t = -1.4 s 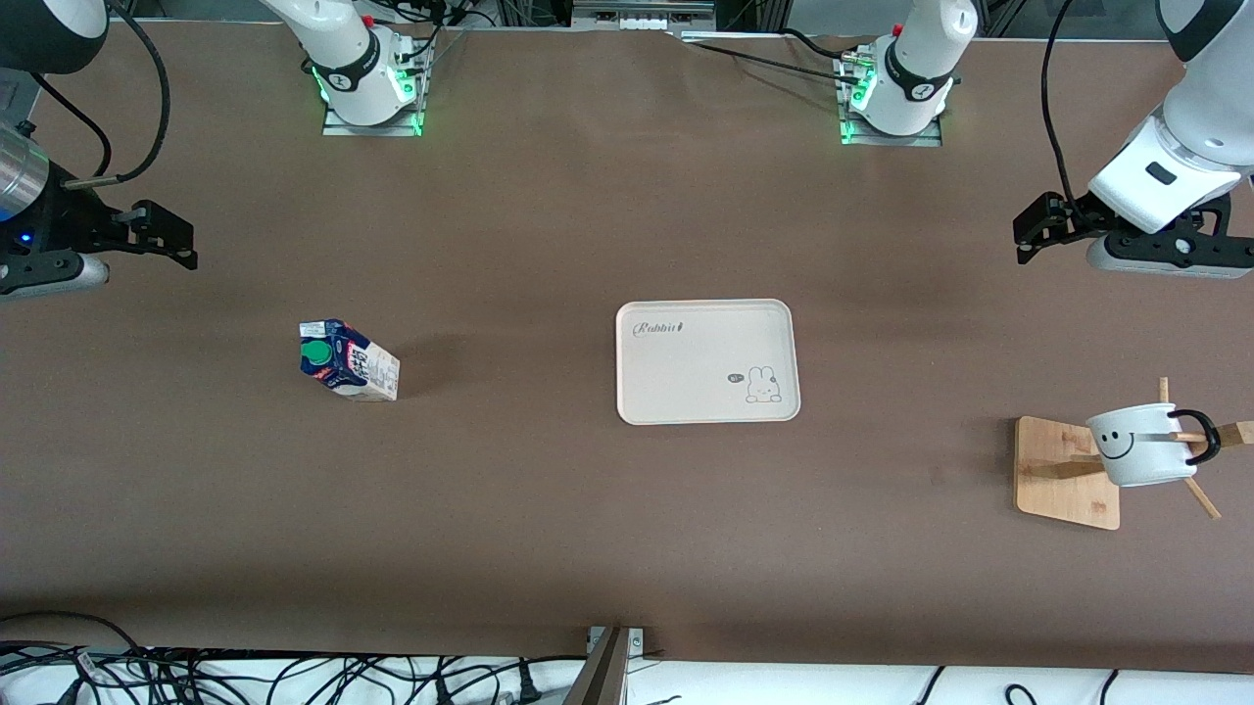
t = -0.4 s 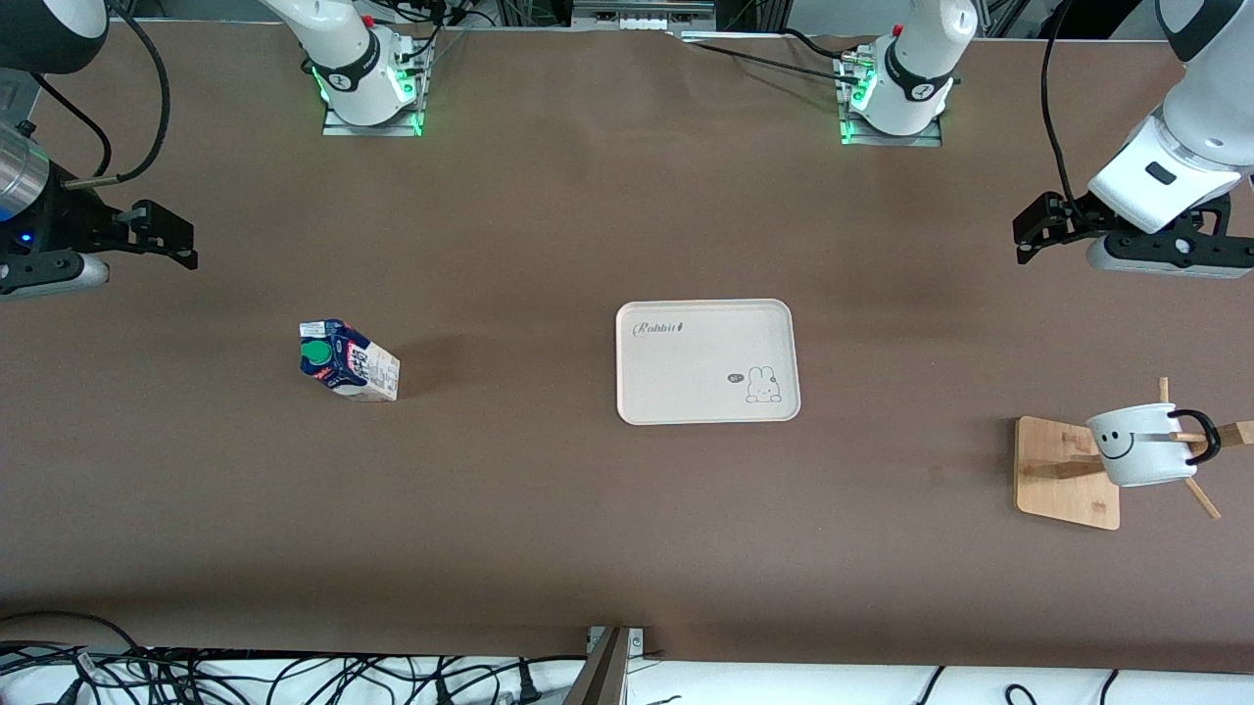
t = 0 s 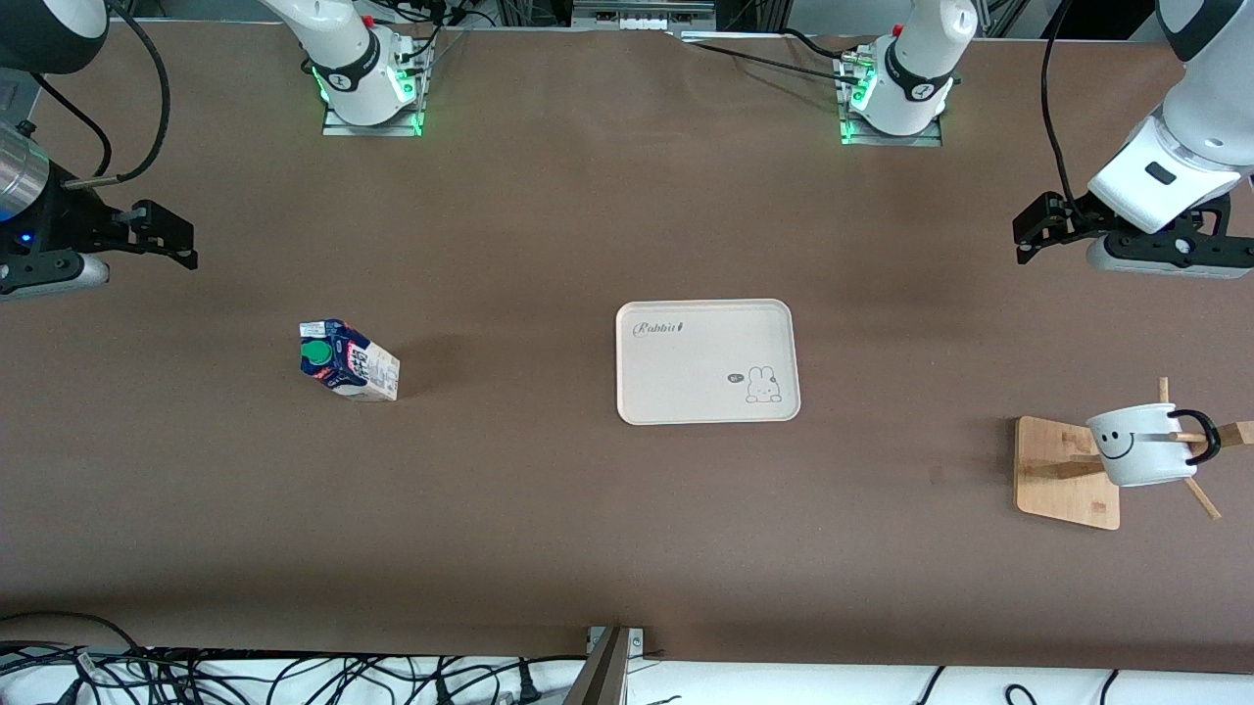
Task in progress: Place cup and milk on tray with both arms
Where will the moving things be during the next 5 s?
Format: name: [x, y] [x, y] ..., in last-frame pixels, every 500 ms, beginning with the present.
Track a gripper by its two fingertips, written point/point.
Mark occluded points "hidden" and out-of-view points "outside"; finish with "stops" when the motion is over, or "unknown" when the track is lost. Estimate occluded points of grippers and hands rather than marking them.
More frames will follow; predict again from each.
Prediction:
robot's right gripper: [110, 274]/[191, 263] [110, 274]/[191, 263] [110, 274]/[191, 263] [110, 274]/[191, 263] [110, 274]/[191, 263] [110, 274]/[191, 263] [110, 274]/[191, 263] [113, 274]/[194, 262] [167, 300]/[239, 286] [230, 328]/[296, 318] [289, 345]/[349, 337]

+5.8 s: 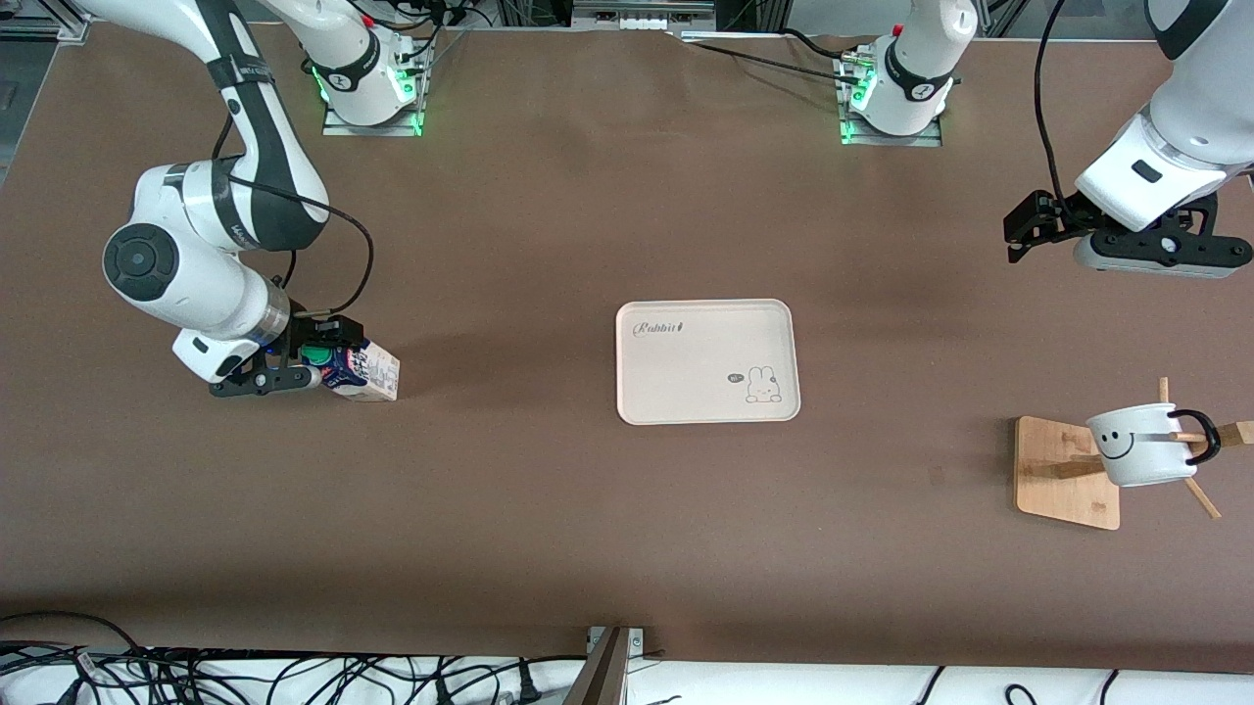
blue and white milk carton: [351, 362] [351, 362] [379, 359] [448, 350] [555, 335] [624, 327] [646, 323] stops
robot's left gripper: [1014, 256]/[1094, 263] [1014, 256]/[1094, 263] [1014, 256]/[1093, 263] [1014, 256]/[1093, 263] [1016, 257]/[1097, 264] [1019, 260]/[1099, 266] [1019, 261]/[1099, 268] [1020, 262]/[1101, 269] [1022, 267]/[1103, 274] [1025, 273]/[1107, 279] [1032, 306]/[1114, 313]
robot's right gripper: [295, 352]/[352, 346] [308, 352]/[343, 348] [310, 352]/[343, 348] [374, 338]/[409, 331] [528, 314]/[563, 308] [612, 311]/[646, 306] [623, 315]/[656, 309] [620, 317]/[658, 310] [615, 319]/[674, 312] [572, 308]/[637, 307] [415, 308]/[487, 314]

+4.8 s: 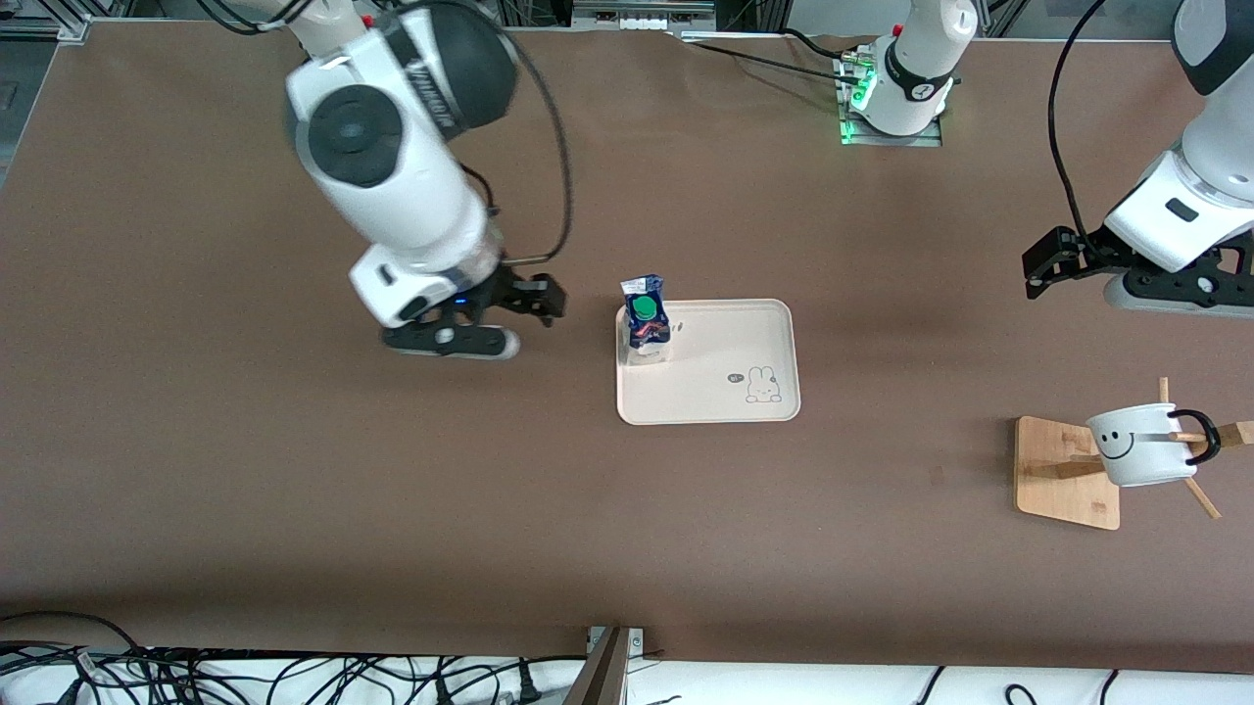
robot's left gripper: [1032, 292]/[1114, 299] [1019, 340]/[1098, 346] [1027, 387]/[1100, 373] [1063, 399]/[1111, 378] [1104, 434]/[1131, 403] [1116, 479]/[1137, 447] [1126, 477]/[1142, 451] [1125, 466]/[1134, 452] [1129, 457]/[1130, 455] [1101, 452]/[1103, 450] [1089, 444]/[1093, 443]
robot's right gripper: [472, 315]/[542, 320] [311, 272]/[387, 275] [180, 214]/[254, 212] [138, 216]/[213, 210] [130, 224]/[208, 218] [110, 225]/[191, 219] stops

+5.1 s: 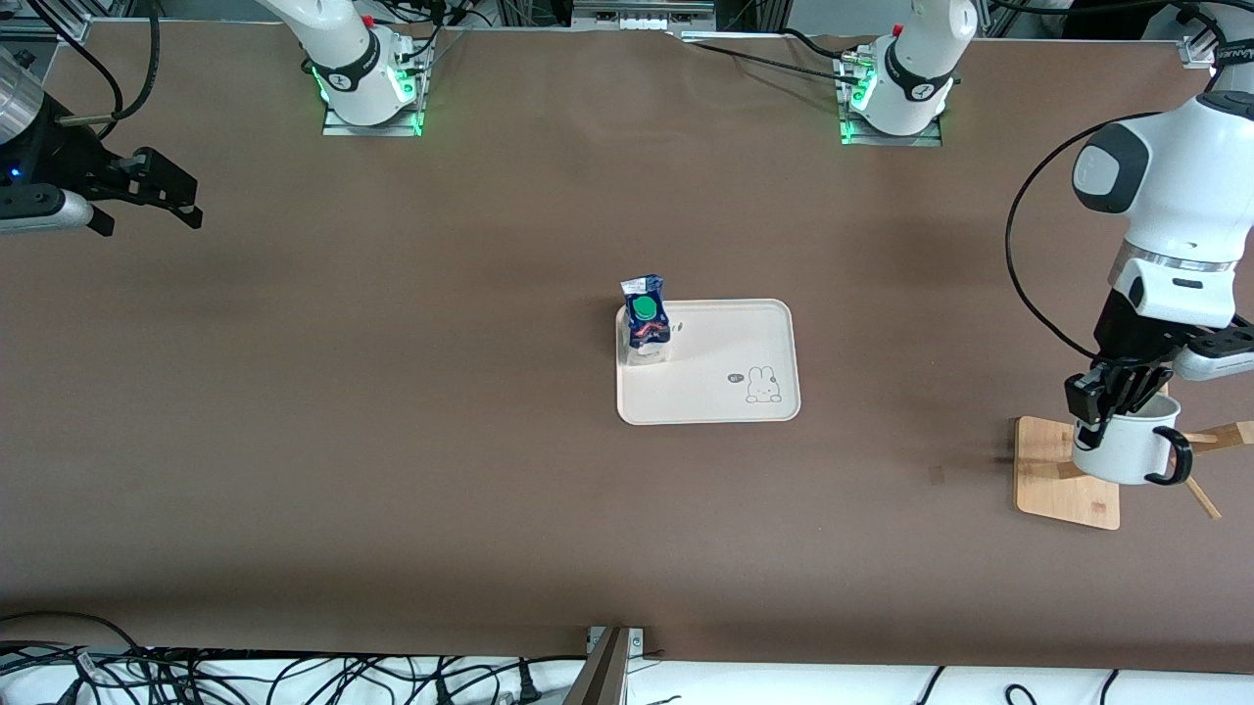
white smiley mug: [1129, 441] [1063, 398] [965, 329] hidden hidden hidden hidden hidden hidden hidden [768, 351]
robot's left gripper: [1088, 444]/[1091, 443] [994, 399]/[998, 399] [948, 320]/[952, 320] [828, 271]/[832, 272] [756, 327]/[760, 327] [731, 371]/[734, 370] [736, 355]/[740, 355] [729, 355]/[749, 351] [745, 347]/[802, 334] [871, 324]/[943, 320] [982, 318]/[1061, 325]

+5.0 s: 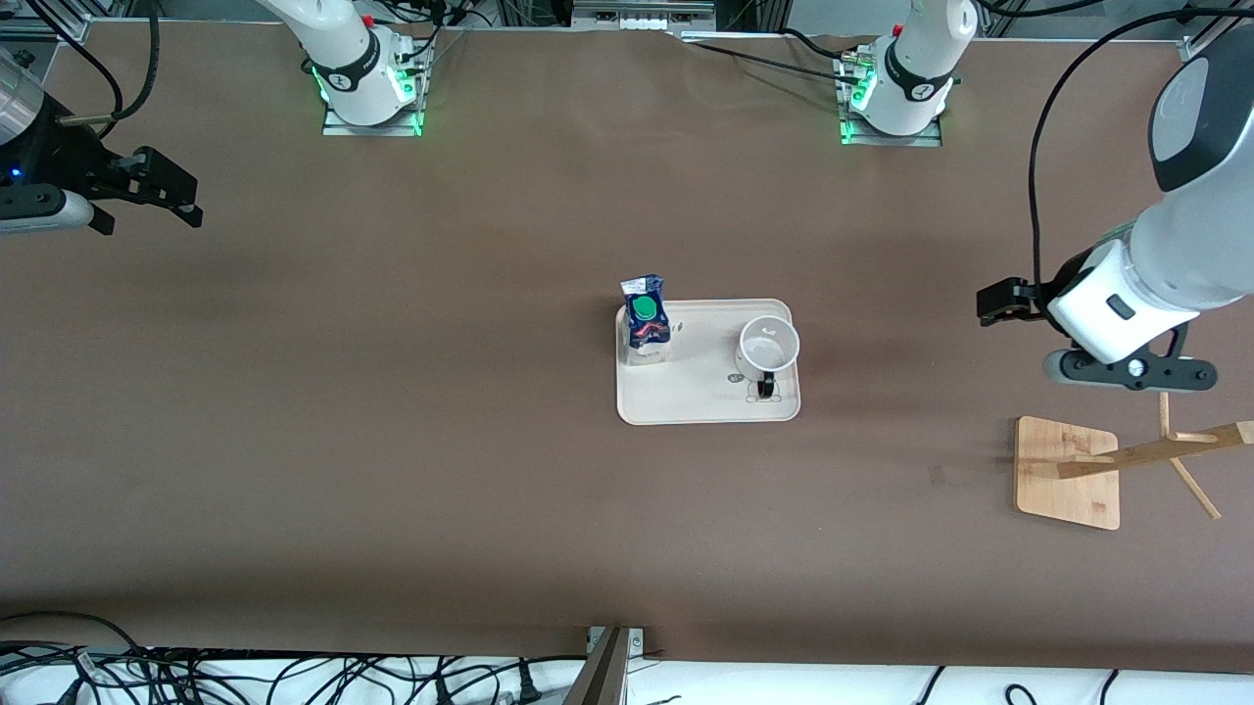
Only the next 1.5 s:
robot's left gripper: [986, 317]/[1065, 323] [1037, 291]/[1118, 290] stops

